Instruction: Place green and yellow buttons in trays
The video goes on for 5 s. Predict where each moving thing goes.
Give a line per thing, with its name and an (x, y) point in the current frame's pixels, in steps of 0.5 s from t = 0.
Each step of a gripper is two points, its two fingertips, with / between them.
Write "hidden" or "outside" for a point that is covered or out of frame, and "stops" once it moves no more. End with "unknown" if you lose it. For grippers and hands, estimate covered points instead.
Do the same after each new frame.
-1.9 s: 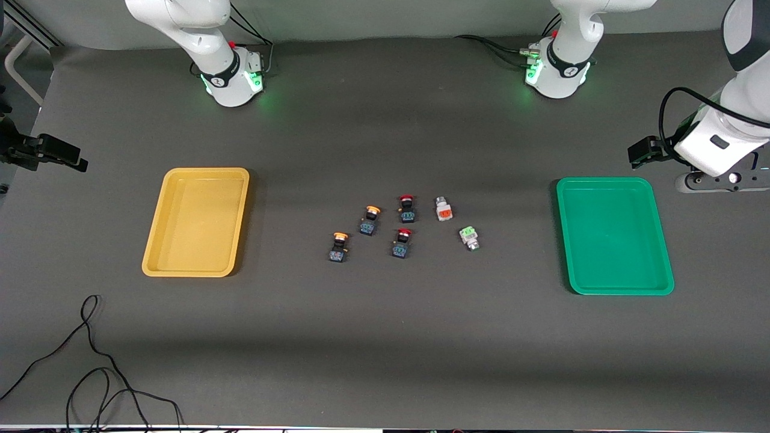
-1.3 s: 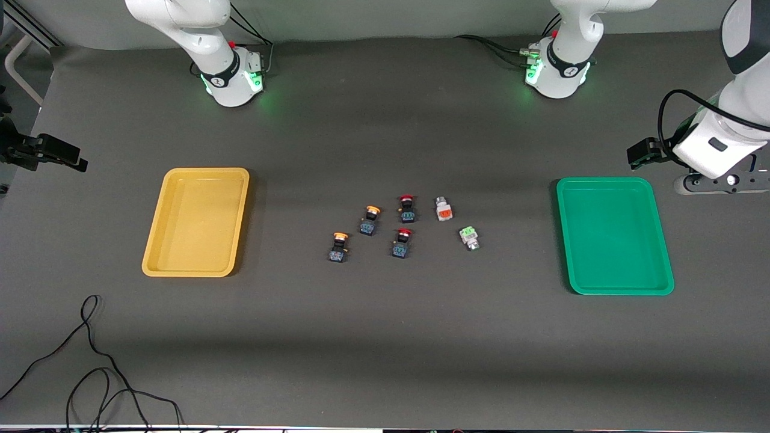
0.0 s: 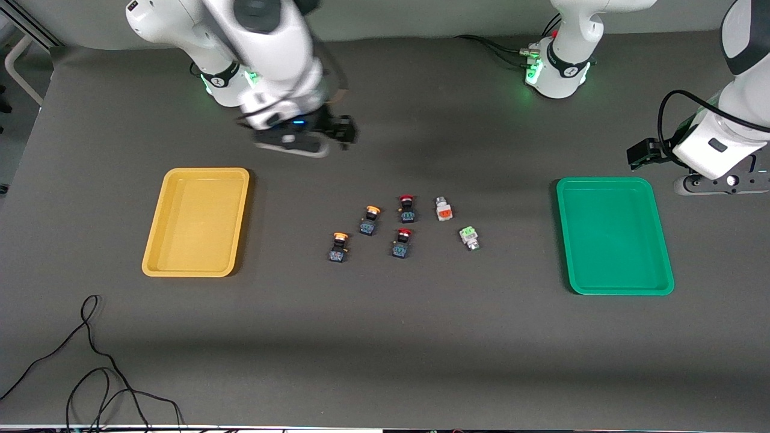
yellow-capped black button: (369, 220) (369, 220) (369, 220) (369, 220) (369, 220) hidden hidden (200, 200) (155, 201) (154, 210) (166, 224)
green and white button: (469, 238) (469, 238) (469, 238) (469, 238) hidden hidden hidden (575, 237) (614, 239) (630, 241) (631, 242)
robot's left gripper: (634, 166)/(684, 163) (628, 177)/(677, 174) (587, 221)/(624, 218) (513, 244)/(546, 234) (463, 250)/(492, 238) (459, 243)/(482, 234) (469, 242)/(482, 237) (544, 237)/(559, 234) (613, 238)/(629, 238) (622, 242)/(637, 243) (624, 241)/(646, 243)
robot's right gripper: (305, 140)/(344, 147) (335, 163)/(370, 175) (345, 208)/(375, 218) (348, 215)/(376, 224) (355, 223)/(375, 229) (355, 227)/(368, 231) (334, 193)/(350, 196) (227, 212)/(244, 210) (135, 207)/(150, 205) (146, 219)/(160, 217) (161, 231)/(174, 229)

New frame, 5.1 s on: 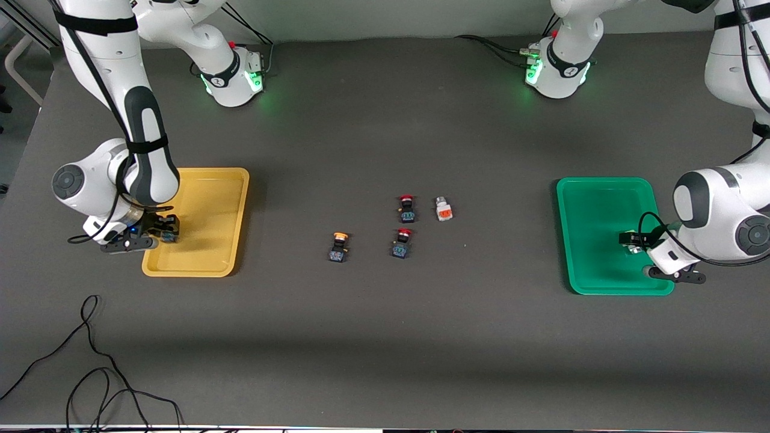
yellow-capped black button: (338, 247) (338, 247) (338, 247) (338, 247) (338, 247) (340, 247) (327, 237) (302, 224) (195, 233) hidden hidden
white button with orange patch: (444, 209) (444, 209) (444, 209) (444, 209) hidden hidden hidden hidden (552, 217) (622, 221) (611, 229)
robot's left gripper: (622, 241)/(649, 244) (602, 235)/(628, 237) (510, 228)/(537, 223) (443, 219)/(468, 211) (420, 210)/(444, 202) (433, 214)/(457, 205) (443, 214)/(453, 210) (478, 220)/(489, 217) (554, 223)/(566, 222) (614, 222)/(626, 224) (601, 230)/(613, 232)
robot's right gripper: (159, 233)/(176, 232) (145, 241)/(176, 236) (205, 242)/(241, 244) (302, 239)/(335, 245) (313, 260)/(344, 266) (319, 259)/(348, 264) (330, 254)/(343, 256) (287, 240)/(303, 240) (191, 248)/(206, 245) (206, 237)/(219, 235) (191, 243)/(220, 238)

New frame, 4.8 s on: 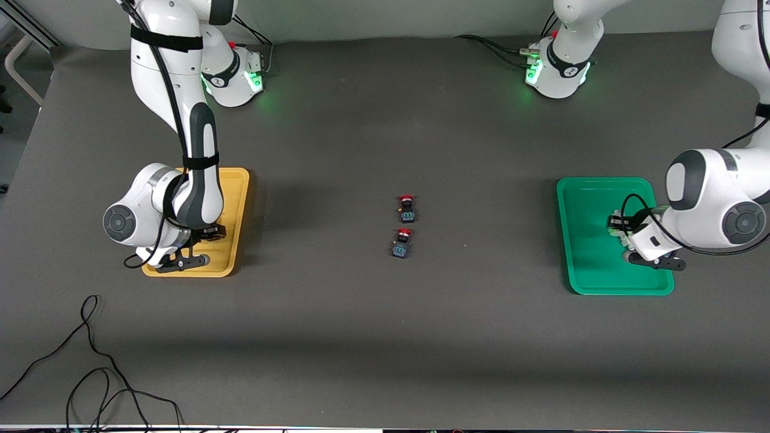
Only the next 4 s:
white button with orange patch: (616, 225) (604, 233) stops
robot's left gripper: (609, 225)/(621, 226) (597, 234)/(608, 236) (598, 233)/(626, 237) (634, 206)/(675, 209) (684, 168)/(738, 170) (673, 167)/(727, 170) (665, 167)/(720, 170) (661, 158)/(716, 161) (656, 156)/(708, 158)
robot's right gripper: (199, 239)/(221, 235) (184, 246)/(215, 241) (170, 238)/(206, 234) (136, 212)/(177, 207) (65, 179)/(109, 175) (38, 164)/(84, 161) (44, 164)/(88, 162) (51, 166)/(96, 162) (51, 166)/(96, 162)

